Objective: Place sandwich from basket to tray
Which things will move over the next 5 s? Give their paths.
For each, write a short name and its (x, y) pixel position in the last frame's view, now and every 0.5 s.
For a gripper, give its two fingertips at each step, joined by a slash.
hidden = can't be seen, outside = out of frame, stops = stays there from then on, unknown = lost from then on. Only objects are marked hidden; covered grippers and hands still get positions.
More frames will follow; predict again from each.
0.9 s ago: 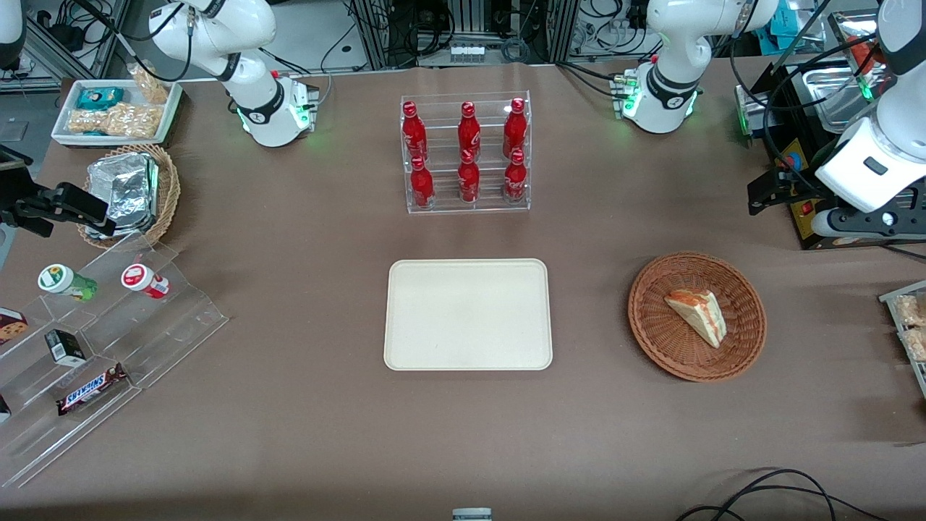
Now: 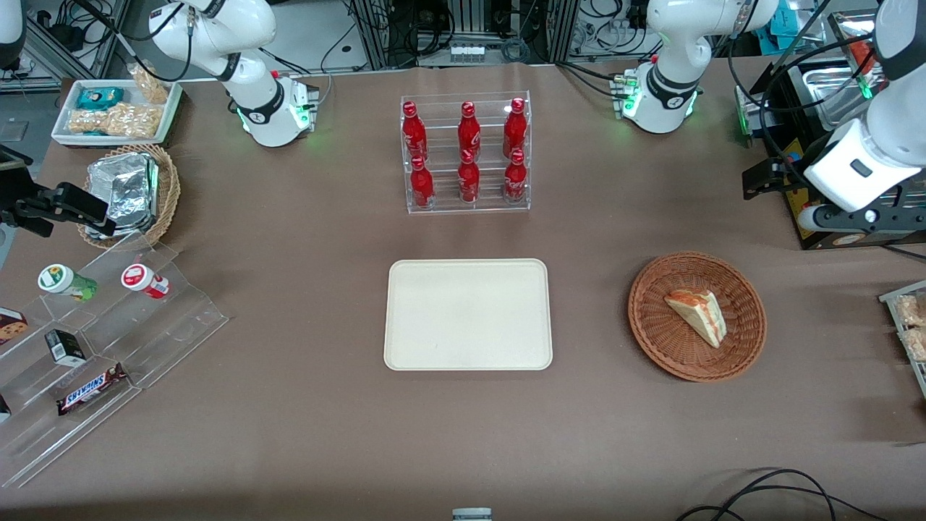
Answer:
triangular sandwich: (699, 314) (699, 314) (699, 314) (699, 314) (699, 314) (704, 307) (673, 294) hidden (477, 308) (473, 308) (467, 308)
gripper: (747, 195)/(806, 196) (708, 245)/(758, 245) (685, 281)/(725, 268) (696, 304)/(720, 272) (702, 316)/(722, 283) (696, 315)/(705, 298) (695, 288)/(702, 278) (570, 285)/(576, 282) (485, 292)/(491, 290) (466, 293)/(473, 292) (458, 281)/(489, 275)

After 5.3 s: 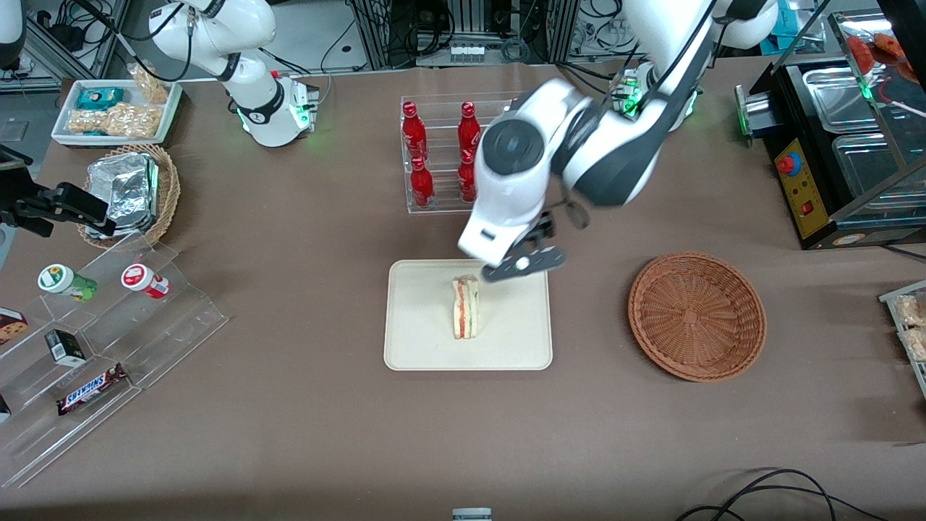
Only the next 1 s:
gripper: (486, 255)/(533, 243) (592, 251)/(641, 231) (677, 236)/(730, 220)

